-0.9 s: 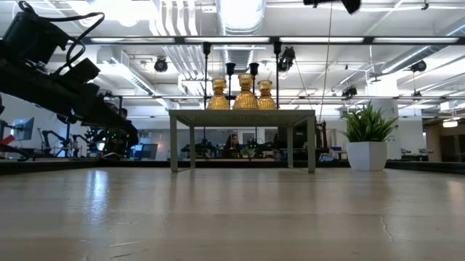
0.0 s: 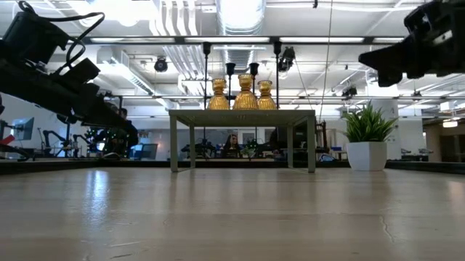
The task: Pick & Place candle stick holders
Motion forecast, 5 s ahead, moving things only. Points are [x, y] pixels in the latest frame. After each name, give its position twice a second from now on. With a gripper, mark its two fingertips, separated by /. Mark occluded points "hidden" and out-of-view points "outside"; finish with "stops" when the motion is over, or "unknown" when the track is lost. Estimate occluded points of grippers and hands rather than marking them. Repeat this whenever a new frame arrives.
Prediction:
robot's left gripper: [121, 125]/[125, 125] [121, 125]/[125, 125] [121, 125]/[125, 125] [122, 97]/[126, 92] [121, 76]/[115, 71] stops
robot's right gripper: [359, 58]/[359, 58] [367, 59]/[367, 59] [366, 65]/[366, 65] stops

